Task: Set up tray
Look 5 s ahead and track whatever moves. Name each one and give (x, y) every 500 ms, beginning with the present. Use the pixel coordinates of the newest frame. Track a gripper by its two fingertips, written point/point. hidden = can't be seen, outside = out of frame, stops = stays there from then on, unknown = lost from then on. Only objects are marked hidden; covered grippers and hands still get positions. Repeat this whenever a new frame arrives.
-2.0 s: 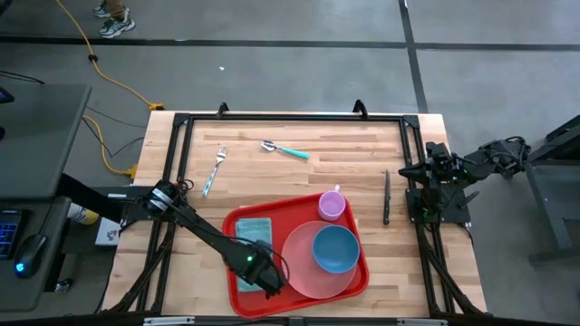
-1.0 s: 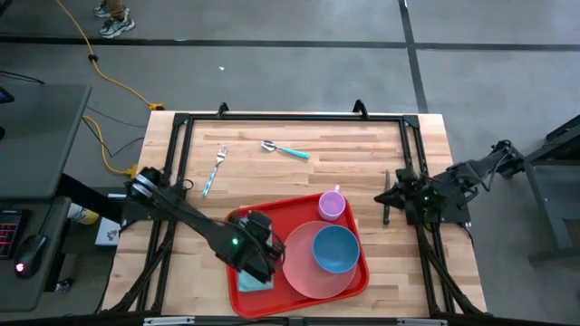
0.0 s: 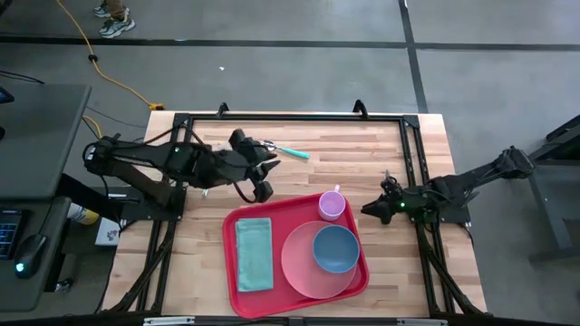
red tray: (295, 254) (295, 254) (295, 254) (294, 254) (292, 255) (292, 255) (295, 254) (300, 242) (297, 220) (293, 211) (288, 210)
teal napkin: (254, 254) (254, 254) (254, 254) (253, 255) (252, 256) (252, 256) (256, 258) (262, 248) (260, 223) (257, 208) (253, 203)
pink plate: (319, 260) (319, 260) (319, 260) (318, 260) (316, 260) (316, 260) (322, 255) (326, 242) (323, 224) (316, 218) (310, 221)
blue bowl: (335, 249) (335, 249) (335, 249) (335, 249) (333, 249) (333, 249) (337, 242) (340, 228) (338, 211) (333, 208) (327, 212)
purple cup: (332, 205) (332, 205) (332, 205) (331, 205) (328, 205) (328, 205) (327, 199) (329, 187) (331, 171) stops
robot's right gripper: (360, 211)/(363, 208) (357, 216)/(360, 213) (351, 214)/(354, 211) (345, 210)/(348, 206) (339, 210)/(342, 206) (340, 206)/(341, 205) (340, 199)/(340, 199) (340, 186)/(340, 185) (343, 172)/(344, 172) (347, 166)/(347, 166) (346, 179)/(346, 179)

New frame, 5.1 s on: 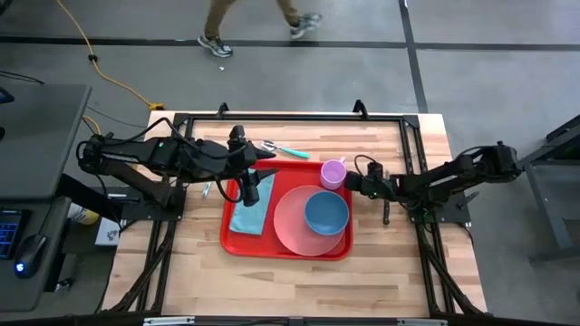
red tray: (287, 210) (288, 219) (288, 222) (289, 223) (288, 225) stops
teal napkin: (252, 203) (251, 213) (252, 216) (252, 217) (250, 221) stops
pink plate: (309, 221) (311, 230) (312, 233) stops
blue bowl: (326, 213) (328, 222) (329, 225) stops
purple cup: (333, 174) (333, 182) (333, 184) (334, 185) (330, 186) stops
robot's left gripper: (275, 154)/(279, 169) (275, 158)/(279, 173) (275, 158)/(279, 173) (275, 158)/(279, 172) (275, 158)/(279, 173) (275, 158)/(279, 173) (275, 158)/(278, 173) (274, 159)/(278, 173) (244, 154)/(251, 165) (212, 198)/(219, 208) (230, 230)/(238, 237)
robot's right gripper: (346, 180)/(346, 180) (347, 190)/(348, 190) (347, 190)/(349, 190) (344, 192)/(347, 192) (342, 194)/(345, 192) (344, 191)/(353, 187) (344, 189)/(351, 186) (350, 174)/(351, 173) (347, 153)/(347, 153) (319, 183)/(319, 183) (310, 186)/(310, 186)

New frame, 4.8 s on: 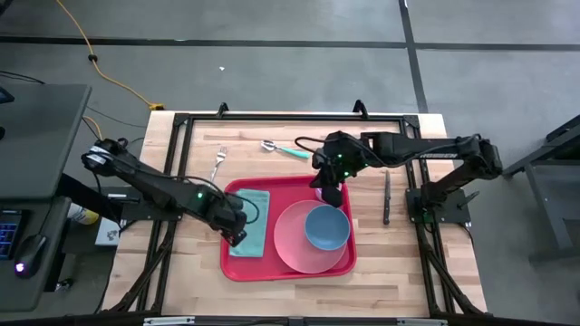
robot's left gripper: (227, 223)/(234, 231) (230, 232)/(238, 238) (236, 244)/(242, 248) (232, 251)/(236, 254) (235, 257)/(240, 260) (251, 262)/(256, 265) (234, 244)/(239, 248) (237, 250)/(242, 254) (243, 257)/(248, 260) (242, 248)/(247, 251) (245, 191)/(249, 196)
robot's right gripper: (310, 186)/(310, 186) (305, 190)/(305, 190) (303, 195)/(303, 195) (304, 195)/(304, 195) (304, 195)/(304, 195) (304, 195)/(304, 195) (303, 195)/(303, 195) (303, 194)/(303, 194) (303, 194)/(303, 194) (303, 192)/(303, 192) (342, 150)/(342, 150)

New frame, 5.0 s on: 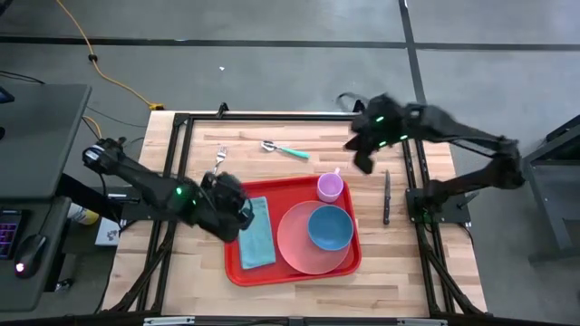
robot's left gripper: (245, 191)/(249, 196) (285, 169)/(286, 177) (281, 170)/(278, 177) (251, 169)/(247, 177) (245, 174)/(241, 181) (241, 177)/(237, 184) (237, 179)/(232, 186) stops
robot's right gripper: (342, 150)/(342, 150) (394, 144)/(394, 144) (386, 175)/(386, 175) (387, 195)/(387, 195) (391, 213)/(391, 213) (383, 209)/(389, 209) (380, 217)/(393, 218) (378, 216)/(389, 218) (379, 215)/(388, 217) (377, 216)/(385, 217) (379, 217)/(381, 217)

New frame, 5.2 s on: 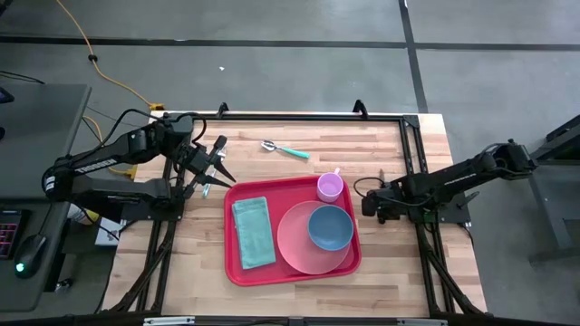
black-handled knife: (382, 197) (380, 187) (346, 190) (312, 192) (286, 195) (267, 197) (256, 204) (259, 216) (259, 220) stops
robot's left gripper: (235, 181)/(231, 188) (235, 181)/(231, 188) (235, 181)/(231, 188) (236, 181)/(232, 187) (237, 179)/(233, 186) (237, 159)/(234, 167) (234, 134)/(234, 142) (233, 131)/(234, 139) (233, 127)/(234, 134) stops
robot's right gripper: (379, 216)/(381, 216) (378, 209)/(379, 209) (372, 195)/(373, 195) (322, 190)/(324, 189) (279, 213)/(280, 212) (268, 217)/(269, 216) (264, 235)/(265, 234) (262, 249)/(264, 249) (264, 252)/(265, 251) stops

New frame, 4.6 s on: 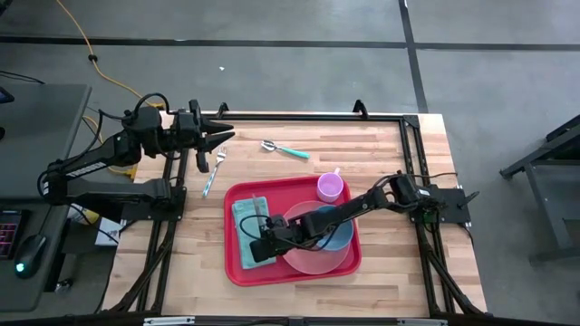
robot's left gripper: (233, 126)/(234, 134) (233, 127)/(234, 134) (234, 129)/(235, 136) (234, 132)/(235, 139) (234, 136)/(235, 144) (234, 139)/(235, 146) (231, 137)/(232, 143) (204, 137)/(208, 142) (194, 154)/(198, 158) (202, 174)/(206, 178) (207, 174)/(216, 180)
robot's right gripper: (264, 251)/(265, 250) (262, 253)/(263, 253) (263, 252)/(265, 252) (257, 254)/(261, 253) (247, 237)/(250, 235) (272, 180)/(275, 176) (328, 131)/(332, 129) (357, 123)/(362, 121) (367, 115)/(371, 112) stops

